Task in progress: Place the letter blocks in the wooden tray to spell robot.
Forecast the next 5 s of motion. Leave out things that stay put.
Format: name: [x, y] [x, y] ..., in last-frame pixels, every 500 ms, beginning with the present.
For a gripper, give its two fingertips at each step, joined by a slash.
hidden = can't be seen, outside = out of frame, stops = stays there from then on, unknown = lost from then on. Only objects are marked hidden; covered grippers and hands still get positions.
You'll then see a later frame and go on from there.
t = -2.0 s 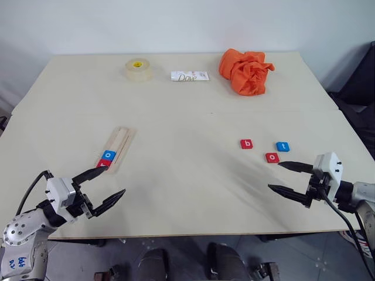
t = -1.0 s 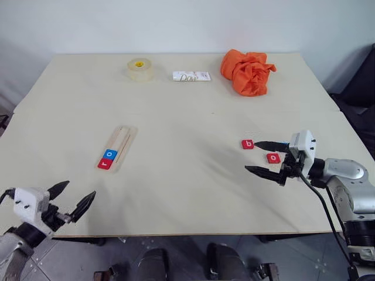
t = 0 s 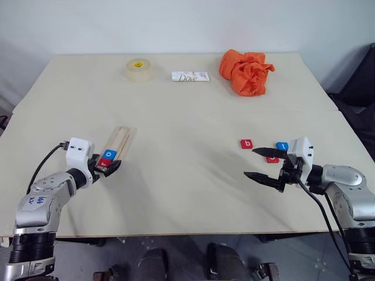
wooden tray: [117, 149] [115, 148] [143, 154] [177, 164] [212, 174] [216, 177] [217, 177] [216, 177] [215, 176] stops
red letter r block: [104, 163] [103, 162] [128, 163] [158, 167] [187, 170] [193, 172] [194, 171] [193, 171] [192, 171] stops
blue letter o block: [109, 155] [108, 153] [135, 157] [167, 164] [199, 171] [204, 173] [205, 173] [205, 173] [203, 173] stops
left gripper: [99, 155]/[121, 160] [98, 155]/[119, 159] [127, 157]/[142, 166] [162, 159]/[170, 175] [197, 162]/[197, 184] [203, 163]/[203, 187] [166, 130]/[173, 156] [152, 162]/[154, 188] [156, 160]/[157, 187] [163, 164]/[163, 193] [167, 172]/[167, 204]
right gripper: [252, 150]/[243, 173] [253, 149]/[243, 172] [260, 154]/[249, 176] [269, 159]/[257, 182] [278, 165]/[264, 187] [278, 164]/[264, 187] [295, 151]/[273, 164] [301, 157]/[278, 170] [295, 153]/[272, 165] [269, 140]/[248, 149] [251, 138]/[231, 145]

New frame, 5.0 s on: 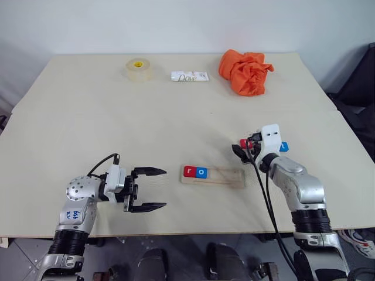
red letter b block: [246, 143] [246, 140] [266, 168] [265, 171] [264, 173] [265, 173] [262, 173] [242, 157] [212, 167] [212, 172] [210, 173]
left gripper: [167, 172]/[167, 204] [165, 171]/[166, 203] [155, 159]/[157, 187] [156, 159]/[157, 187] [156, 159]/[158, 188] [155, 165]/[158, 194] [154, 166]/[158, 196] [155, 165]/[157, 194] [156, 166]/[159, 195] [156, 168]/[159, 197] [156, 168]/[160, 198]
right gripper: [251, 138]/[231, 145] [251, 137]/[241, 141] [272, 167]/[260, 169] [276, 159]/[259, 169] [281, 148]/[261, 166] [270, 159]/[262, 177] [262, 167]/[261, 179] [241, 151]/[239, 164] [212, 160]/[210, 172] [212, 164]/[210, 177] [208, 162]/[206, 184]

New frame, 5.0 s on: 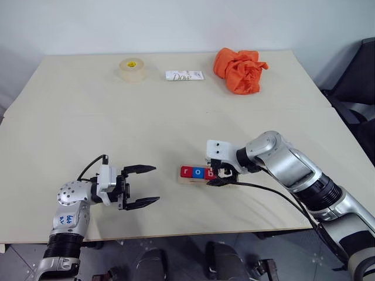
red letter o block: hidden hidden hidden hidden hidden [272, 157] [272, 157] [271, 157] [272, 157] [270, 161] [262, 175]
left gripper: [156, 168]/[160, 198] [158, 166]/[161, 195] [158, 165]/[162, 194] [158, 165]/[162, 194] [157, 164]/[161, 194] [152, 166]/[156, 194] [149, 165]/[154, 193] [149, 163]/[154, 191] [151, 163]/[155, 192] [151, 163]/[155, 192] [154, 163]/[156, 192]
right gripper: [208, 162]/[206, 184] [206, 167]/[205, 186] [203, 179]/[203, 187] [205, 175]/[205, 179] [219, 170]/[216, 177] [289, 163]/[274, 180] [313, 170]/[292, 181] [290, 153]/[268, 159] [277, 155]/[255, 157] [276, 159]/[263, 160] [268, 174]/[255, 172]

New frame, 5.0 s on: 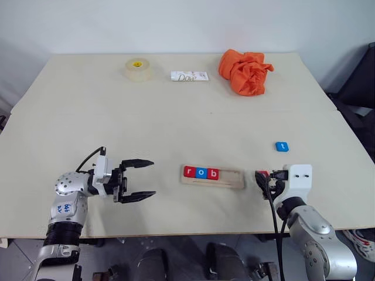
red letter o block: [262, 175] [262, 177] [262, 177] [255, 172] [237, 159] [225, 172] [221, 173] stops
left gripper: [154, 163]/[156, 192] [156, 162]/[158, 191] [155, 170]/[159, 200] [152, 171]/[158, 200] [152, 164]/[158, 193] [151, 166]/[156, 195] stops
right gripper: [268, 174]/[255, 172] [273, 159]/[253, 174] [262, 166]/[264, 191] [253, 165]/[255, 182] [238, 153]/[237, 167] [226, 166]/[225, 178] [223, 166]/[222, 179] [221, 161]/[220, 186] [219, 155]/[218, 175] [218, 159]/[218, 161] [217, 166]/[217, 169]

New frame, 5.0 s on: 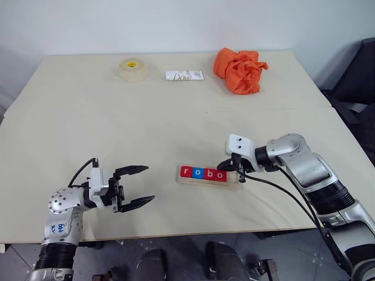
blue letter t block: hidden [282, 146] [282, 146] [279, 145] [276, 144] [274, 145] [273, 158] [270, 172] stops
left gripper: [149, 167]/[155, 197] [149, 162]/[156, 190] [151, 160]/[157, 188] [156, 159]/[160, 187] [156, 161]/[160, 190] [156, 161]/[159, 189] [157, 158]/[159, 187] [158, 158]/[159, 186] [158, 161]/[159, 190] [152, 172]/[156, 202] [149, 175]/[154, 205]
right gripper: [217, 166]/[217, 169] [229, 156]/[228, 164] [288, 146]/[268, 160] [299, 146]/[275, 152] [286, 142]/[270, 146] [280, 143]/[268, 146] [280, 158]/[266, 159] [277, 169]/[263, 173] [278, 162]/[260, 179] [271, 160]/[267, 183] [267, 163]/[266, 178]

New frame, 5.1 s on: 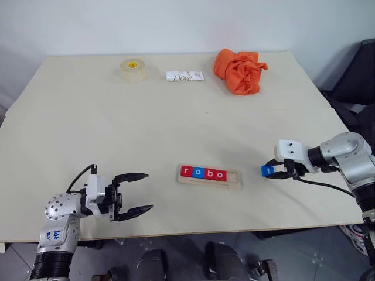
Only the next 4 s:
blue letter t block: [268, 170] [253, 163] [238, 172] [233, 177] stops
left gripper: [149, 175]/[154, 205] [145, 171]/[149, 201] [148, 169]/[152, 198] [147, 170]/[152, 200] [149, 170]/[154, 199] [150, 169]/[156, 198] [150, 168]/[156, 197] [149, 166]/[156, 194] [148, 164]/[156, 192]
right gripper: [266, 164]/[265, 177] [252, 156]/[250, 169] [238, 165]/[235, 178] [230, 169]/[230, 184] [219, 161]/[219, 171] [208, 153]/[209, 157] [201, 152]/[202, 154] [200, 150]/[201, 152] [199, 148]/[200, 150]

